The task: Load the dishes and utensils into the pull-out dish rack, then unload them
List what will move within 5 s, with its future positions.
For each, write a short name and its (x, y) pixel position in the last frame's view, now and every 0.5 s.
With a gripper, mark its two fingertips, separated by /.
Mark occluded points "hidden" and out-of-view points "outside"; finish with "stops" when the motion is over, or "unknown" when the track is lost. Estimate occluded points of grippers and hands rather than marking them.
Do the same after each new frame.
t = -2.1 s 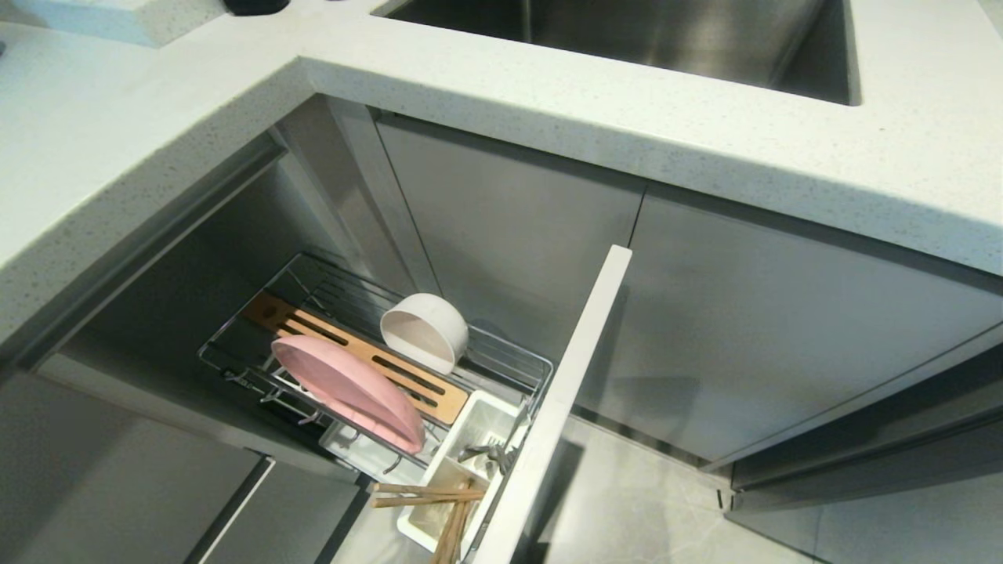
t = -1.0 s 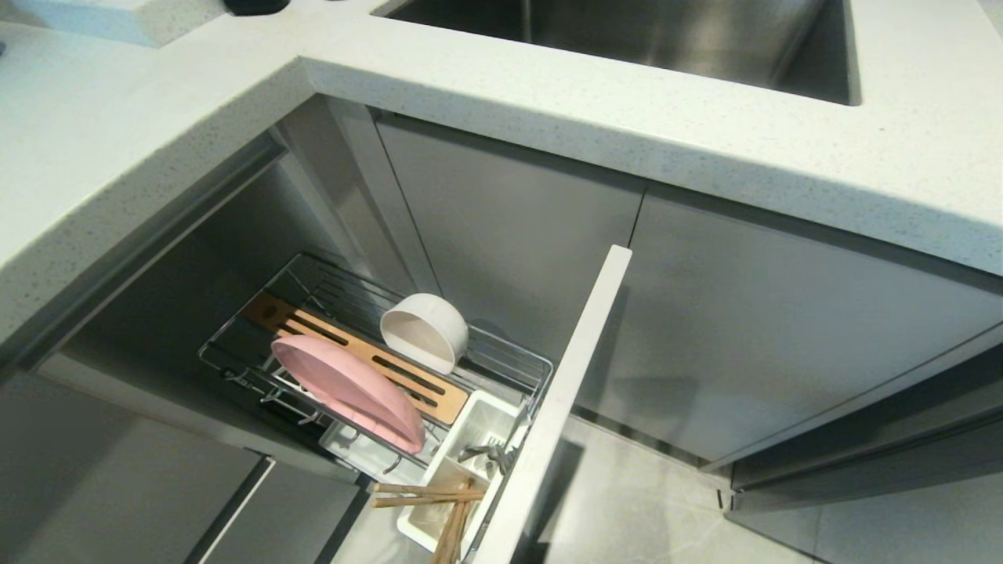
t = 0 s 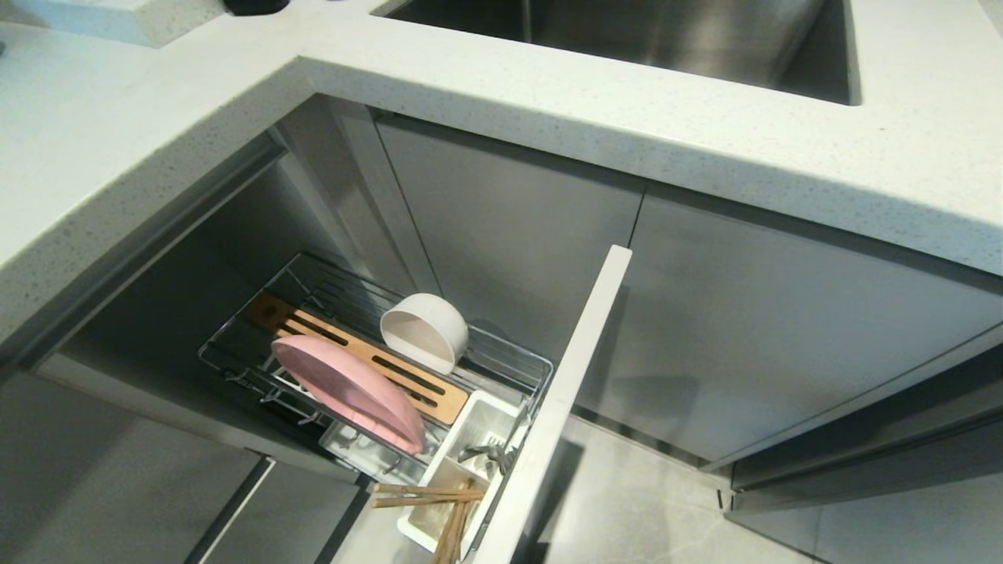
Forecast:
pink plate: (348, 392) (348, 392) (348, 392) (348, 392) (348, 392) (348, 392) (348, 392) (348, 392) (348, 392) (335, 388) (311, 348)
robot's left gripper: outside outside (73, 183)/(74, 180) (230, 331)/(232, 329) (301, 402)/(303, 400) (277, 410)/(339, 360) (293, 411)/(373, 344) (308, 415)/(387, 347) (328, 405)/(376, 365) (344, 388)/(357, 377) (338, 362)/(350, 351)

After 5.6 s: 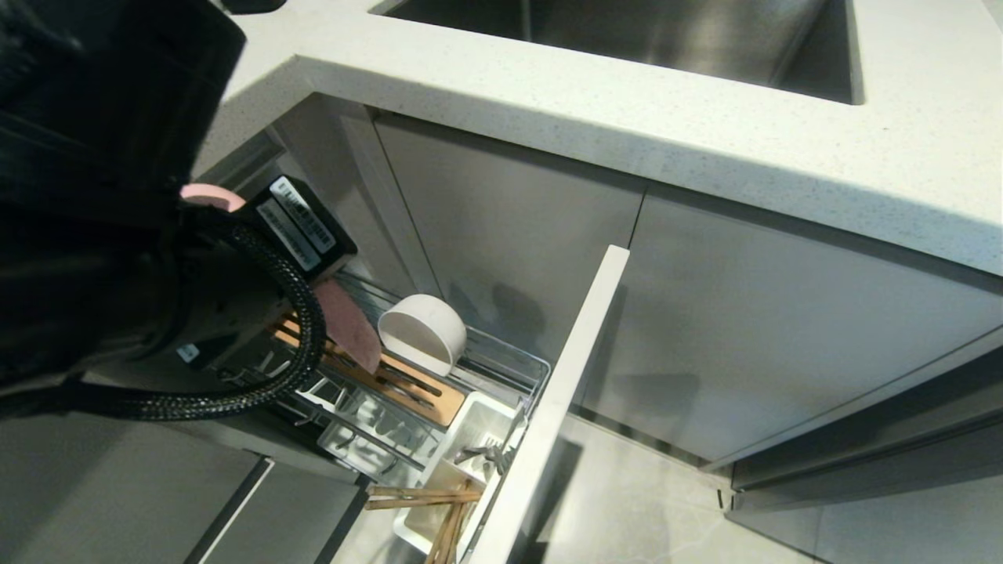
pink plate: (279, 279) (215, 123) (71, 19) hidden hidden hidden hidden hidden hidden hidden hidden
robot's left gripper: (318, 270)/(333, 260) (235, 54)/(252, 39) outside outside outside outside outside outside outside outside outside

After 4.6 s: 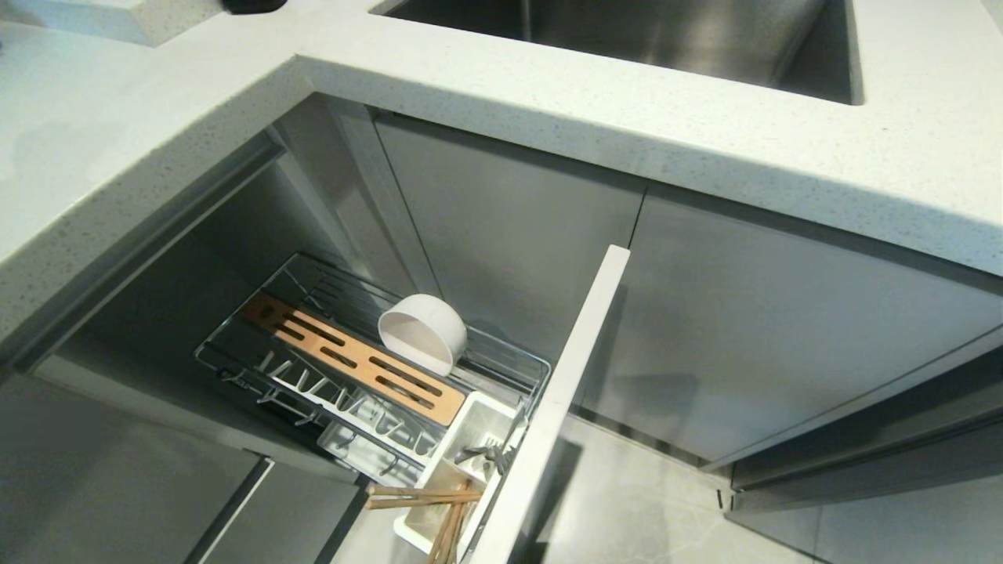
robot's left gripper: outside outside outside (84, 72)/(84, 69) (311, 244)/(312, 242) (399, 299)/(400, 298) (406, 344)/(445, 317) (406, 341)/(460, 302) (413, 331)/(470, 289) (420, 326)/(471, 289) (440, 311)/(450, 303)

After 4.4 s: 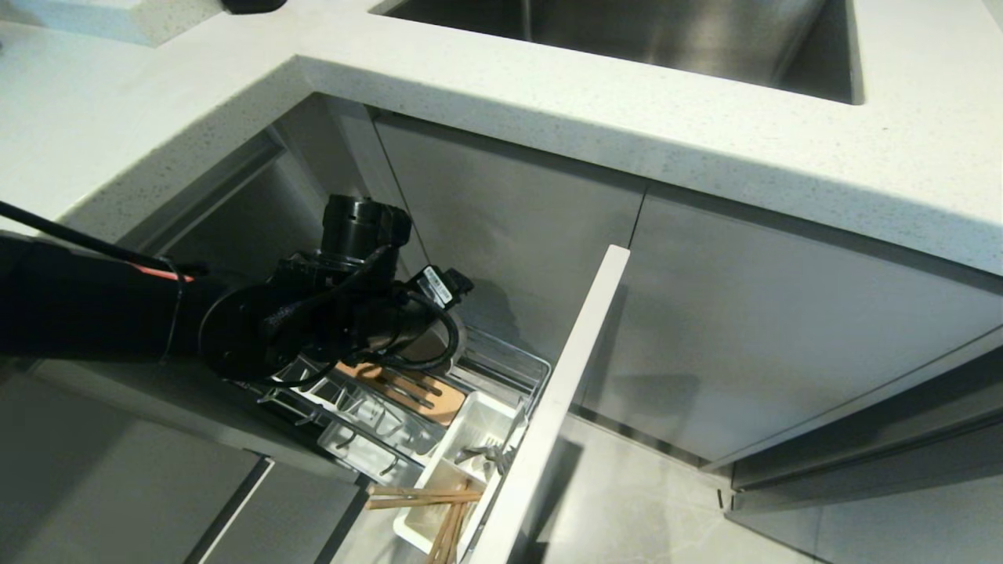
white bowl: (423, 335) (410, 327) (397, 319) (374, 293) (329, 233) (77, 109) hidden hidden hidden hidden hidden
robot's left gripper: (416, 328)/(474, 286) (436, 314)/(453, 302) (439, 309)/(449, 301) (431, 266)/(433, 264) (374, 192)/(376, 189) (90, 13)/(90, 7) outside stops

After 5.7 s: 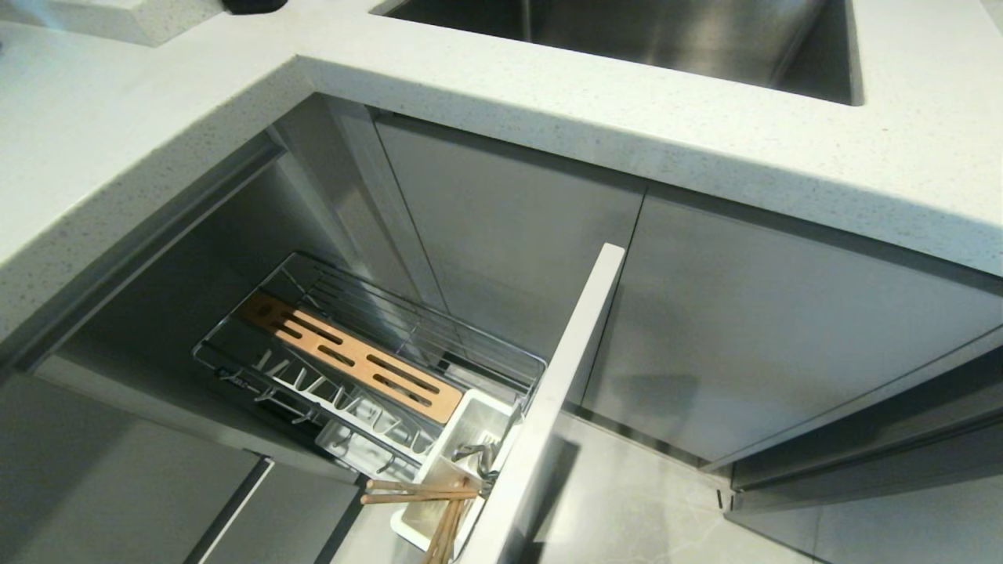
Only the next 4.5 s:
robot's left gripper: outside outside outside outside outside outside (75, 79)/(76, 76) (271, 353)/(273, 353) (301, 476)/(341, 488) (321, 511)/(403, 529)

